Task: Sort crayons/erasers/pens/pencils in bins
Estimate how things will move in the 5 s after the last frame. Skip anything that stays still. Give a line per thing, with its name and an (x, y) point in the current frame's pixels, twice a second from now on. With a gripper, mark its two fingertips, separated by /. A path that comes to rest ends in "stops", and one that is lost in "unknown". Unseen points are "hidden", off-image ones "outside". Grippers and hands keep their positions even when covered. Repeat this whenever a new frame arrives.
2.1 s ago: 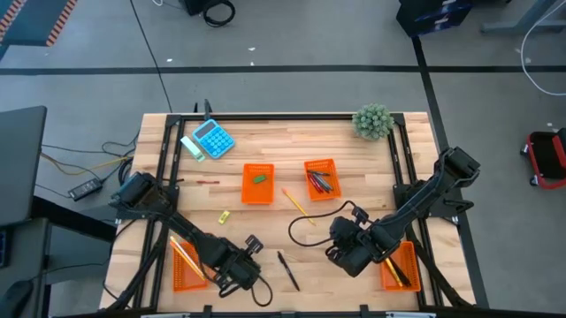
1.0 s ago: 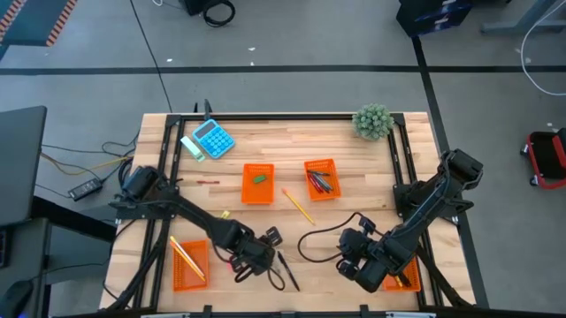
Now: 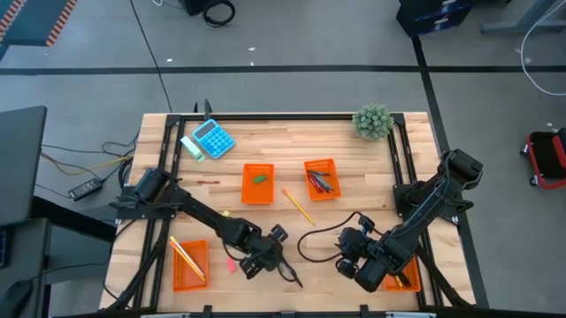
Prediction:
robot's left gripper: (277, 252)/(270, 259) (276, 247)/(270, 253) (273, 245)/(268, 251) (271, 256)/(266, 261) (270, 254)/(266, 258) (272, 260)/(268, 262) (271, 260)/(269, 262) (271, 260)/(269, 261) (271, 260)/(269, 261) (277, 255)/(276, 256) (285, 251)/(283, 252)

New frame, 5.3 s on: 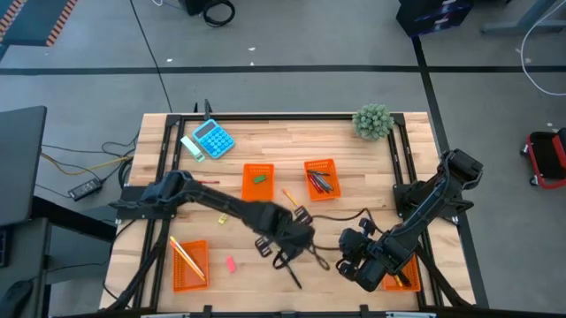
robot's left gripper: (292, 232)/(290, 234) (311, 177)/(309, 179) (319, 166)/(318, 168) (312, 176)/(311, 178) (316, 180)/(314, 182) (318, 179)/(316, 181) (315, 164)/(311, 169) (276, 151)/(274, 156) (225, 162)/(224, 165) (203, 176)/(203, 178) (208, 175)/(208, 183)
robot's right gripper: (339, 248)/(342, 243) (340, 250)/(343, 245) (339, 249)/(343, 244) (339, 249)/(342, 244) (338, 248)/(342, 243) (338, 249)/(341, 244) (339, 250)/(342, 245) (329, 226)/(332, 221) (327, 228)/(330, 224) (320, 221)/(323, 217) (318, 214)/(321, 209)

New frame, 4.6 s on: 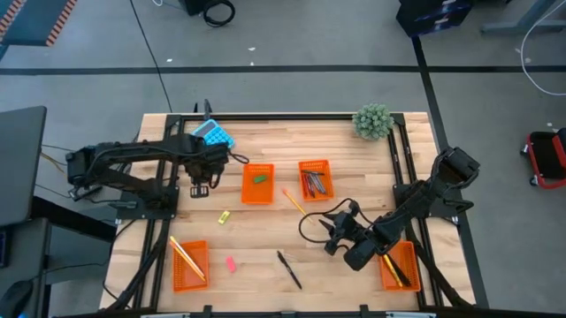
robot's left gripper: (204, 176)/(204, 179) (208, 175)/(208, 184) (209, 171)/(211, 179) (205, 180)/(210, 186) (206, 177)/(210, 184) (208, 178)/(212, 184) (212, 162)/(215, 167) (210, 160)/(214, 166) (209, 155)/(213, 162) (208, 159)/(212, 166) (210, 162)/(212, 166)
robot's right gripper: (319, 220)/(322, 215) (318, 213)/(320, 208) (317, 212)/(320, 206) (317, 206)/(319, 201) (305, 188)/(307, 183) (300, 181)/(302, 176) (299, 186)/(300, 181) (313, 188)/(313, 183) stops

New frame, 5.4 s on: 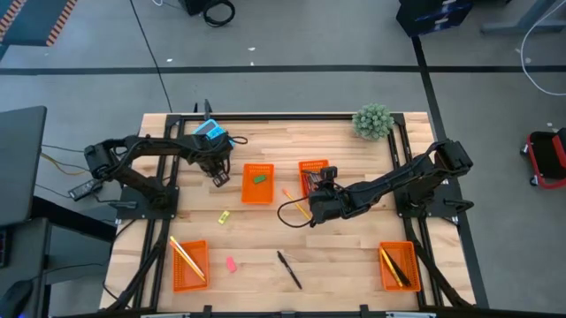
robot's left gripper: (217, 172)/(218, 173) (221, 175)/(222, 177) (226, 172)/(226, 173) (248, 161)/(249, 162) (283, 163)/(283, 165) (304, 169)/(303, 171) (317, 174)/(316, 176) (311, 178)/(309, 180) (310, 177)/(308, 178) (311, 173)/(307, 176) (315, 171)/(313, 174)
robot's right gripper: (316, 188)/(316, 183) (323, 188)/(323, 182) (330, 186)/(330, 181) (351, 177)/(352, 172) (354, 175)/(357, 170) (358, 174)/(361, 169) stops

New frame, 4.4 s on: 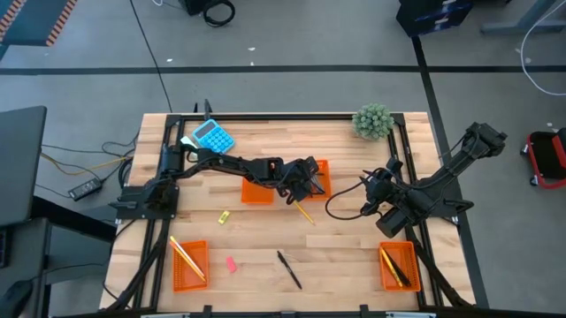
robot's left gripper: (311, 176)/(307, 179) (313, 165)/(310, 168) (310, 166)/(310, 167) (281, 157)/(281, 158) (262, 158)/(263, 160) (262, 162)/(263, 163) (261, 165)/(261, 166) (260, 178)/(260, 179) (247, 189)/(247, 192) (232, 200)/(232, 201) (223, 210)/(224, 214)
robot's right gripper: (360, 176)/(363, 171) (360, 176)/(363, 171) (357, 165)/(361, 160) (325, 166)/(327, 160) (306, 165)/(308, 160) (296, 167)/(297, 162) (297, 173)/(297, 168) (289, 192)/(289, 186) (289, 195)/(287, 189) (291, 183)/(290, 177) (303, 195)/(302, 190)

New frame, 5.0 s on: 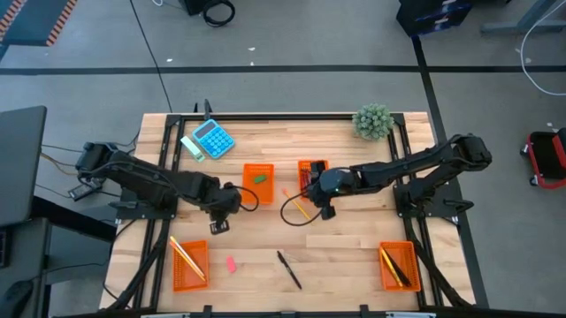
robot's left gripper: (223, 210)/(224, 214) (213, 210)/(220, 219) (218, 211)/(225, 219) (222, 212)/(228, 220) (225, 213)/(230, 220) (226, 220)/(227, 221) (229, 223)/(230, 224) (246, 203)/(247, 204) (256, 183)/(256, 184) (259, 187)/(259, 188) (259, 191)/(260, 193)
robot's right gripper: (303, 195)/(302, 190) (303, 201)/(302, 195) (304, 201)/(303, 195) (305, 201)/(304, 195) (305, 201)/(304, 195) (306, 201)/(305, 195) (306, 201)/(304, 195) (306, 201)/(305, 195) (322, 202)/(321, 196) stops

